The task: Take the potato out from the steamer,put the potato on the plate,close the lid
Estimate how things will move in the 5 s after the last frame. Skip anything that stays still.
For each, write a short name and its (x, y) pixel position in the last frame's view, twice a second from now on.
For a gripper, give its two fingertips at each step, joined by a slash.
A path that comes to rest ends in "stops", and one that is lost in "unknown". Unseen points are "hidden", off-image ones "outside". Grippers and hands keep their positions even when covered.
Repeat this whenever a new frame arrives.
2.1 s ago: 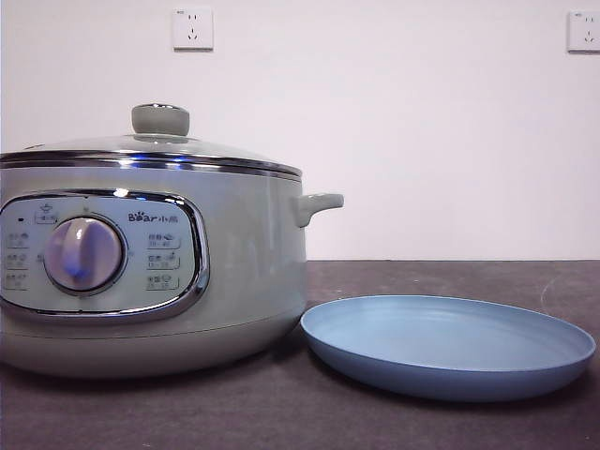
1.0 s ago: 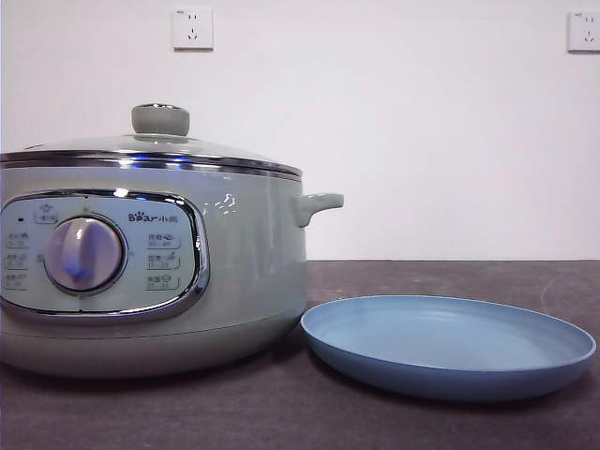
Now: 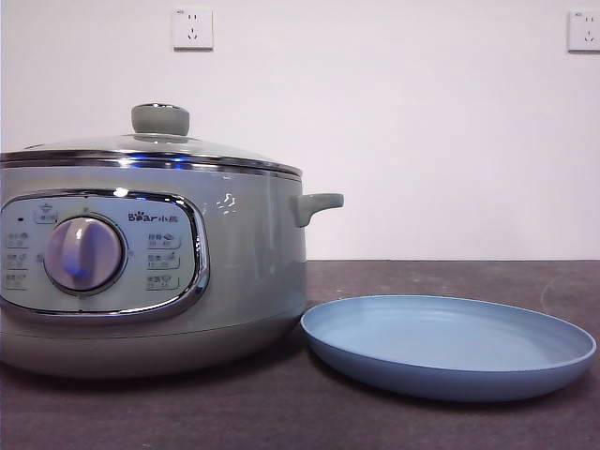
glass lid with knob: (154, 147) (154, 147) (154, 147) (154, 147) (154, 147) (152, 133) (150, 112) hidden hidden hidden hidden
left gripper: outside outside outside (138, 97)/(196, 81) (143, 135)/(196, 128) (147, 114)/(188, 115) (146, 85)/(188, 90) outside outside outside outside
right gripper: outside outside outside outside outside outside outside outside outside (160, 118)/(219, 134) (137, 195)/(196, 199)

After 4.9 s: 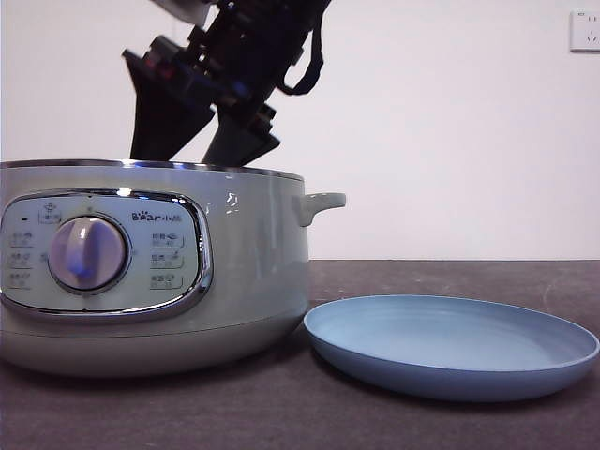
glass lid with knob: hidden hidden hidden hidden hidden hidden hidden hidden (152, 126) (160, 142) (155, 144)
brown potato: hidden hidden (311, 5) (407, 42) (477, 242) (477, 315) (489, 323) stops
left gripper: outside outside outside outside outside outside outside outside (155, 99)/(198, 99) (159, 127)/(199, 124) (150, 131)/(191, 128)
right gripper: (133, 188)/(197, 193) (152, 226)/(195, 223) outside (428, 43)/(478, 51) (437, 226)/(485, 224) (435, 303)/(482, 295) (419, 312)/(496, 311) (432, 185)/(511, 199) (475, 61)/(552, 83) (485, 42)/(556, 63) (486, 42)/(556, 63)

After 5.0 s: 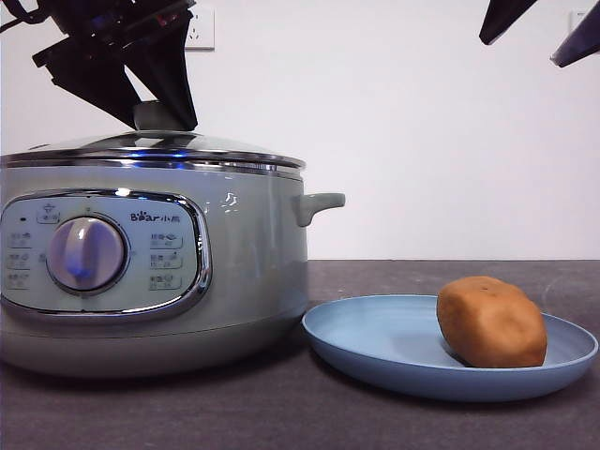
left gripper: (150, 131)/(191, 128) (143, 130)/(186, 128) (134, 134)/(186, 129) outside outside outside outside outside outside outside outside

